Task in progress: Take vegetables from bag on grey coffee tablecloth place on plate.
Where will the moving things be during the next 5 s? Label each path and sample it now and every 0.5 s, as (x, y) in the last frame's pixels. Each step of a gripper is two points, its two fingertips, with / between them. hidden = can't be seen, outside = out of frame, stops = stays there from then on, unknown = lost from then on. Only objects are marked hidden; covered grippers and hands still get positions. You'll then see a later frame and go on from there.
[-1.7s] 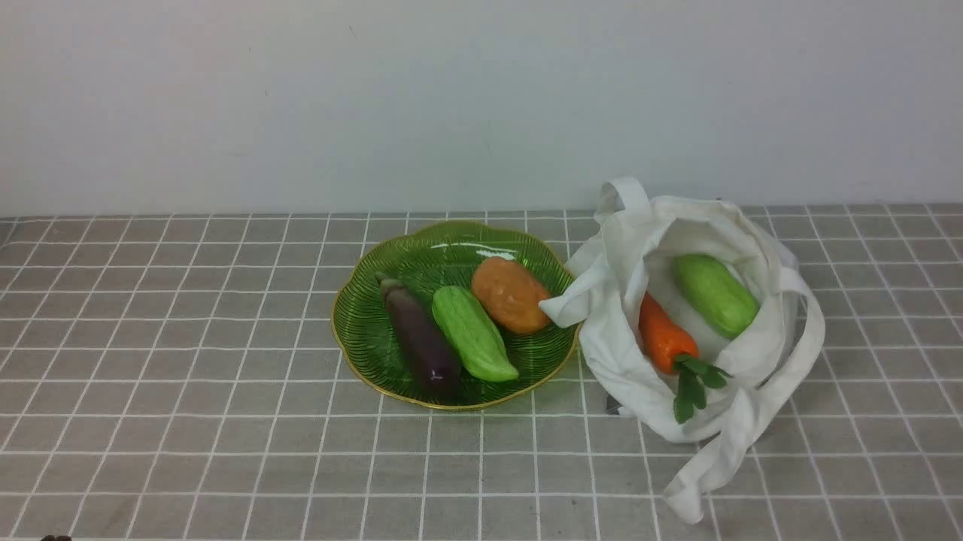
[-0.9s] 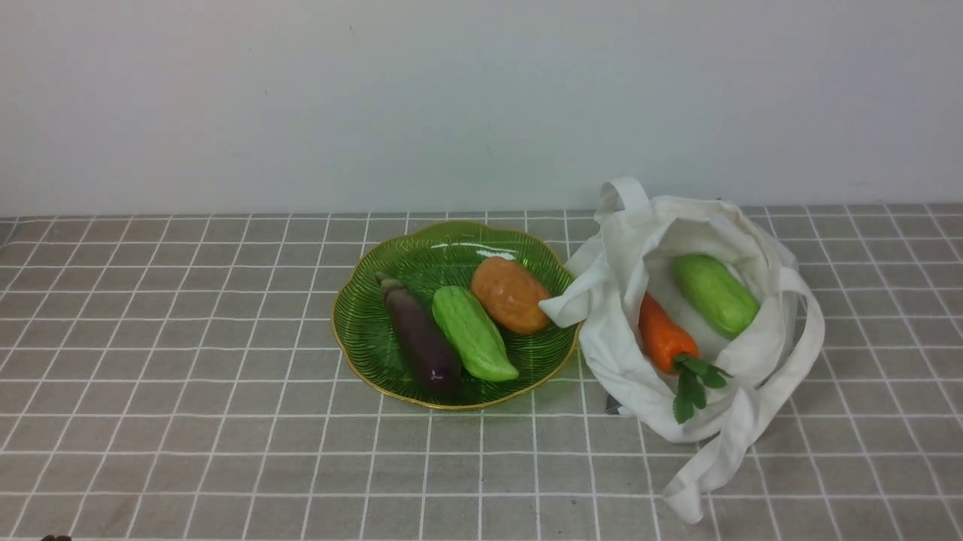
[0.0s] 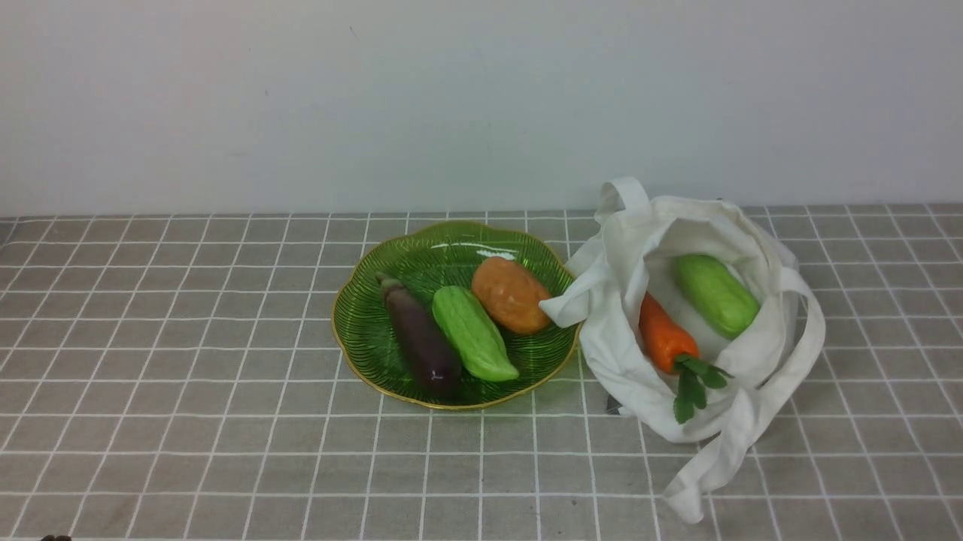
short green gourd: (716, 295) (716, 295) (716, 295) (716, 295) (716, 295) (717, 295) (720, 298) (721, 311) (721, 331) (721, 352) (495, 287)
robot's right gripper: outside outside outside (740, 339)/(743, 339) (703, 287)/(723, 281) (703, 298)/(752, 282) (703, 322)/(754, 309) (729, 308)/(773, 301) (718, 351)/(765, 346) (719, 393)/(770, 384) (500, 336)/(540, 321)

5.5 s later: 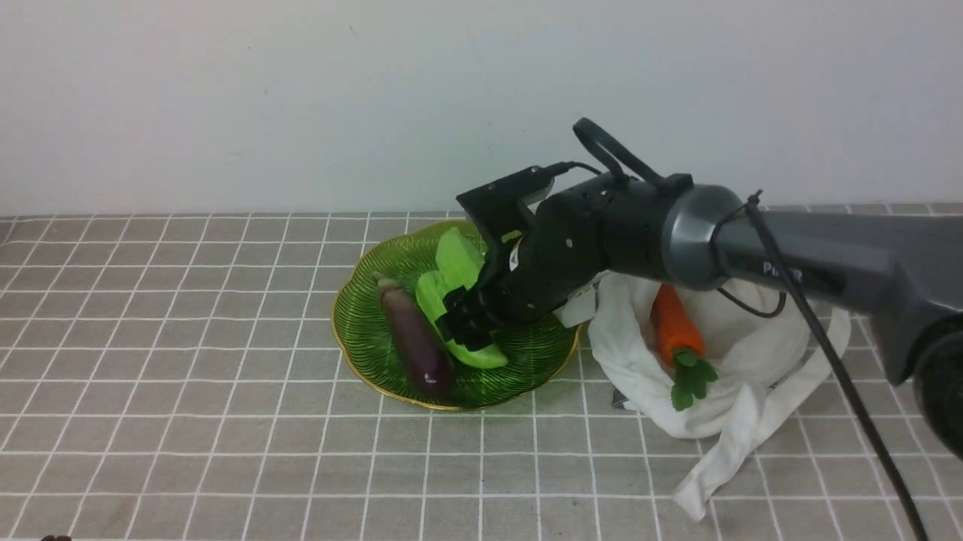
robot's right gripper: (462, 331)/(508, 307) (468, 289)/(532, 254) (479, 145)/(541, 115) (711, 27)/(721, 22) outside outside (961, 395)/(961, 395) (958, 399)/(958, 399) outside outside outside

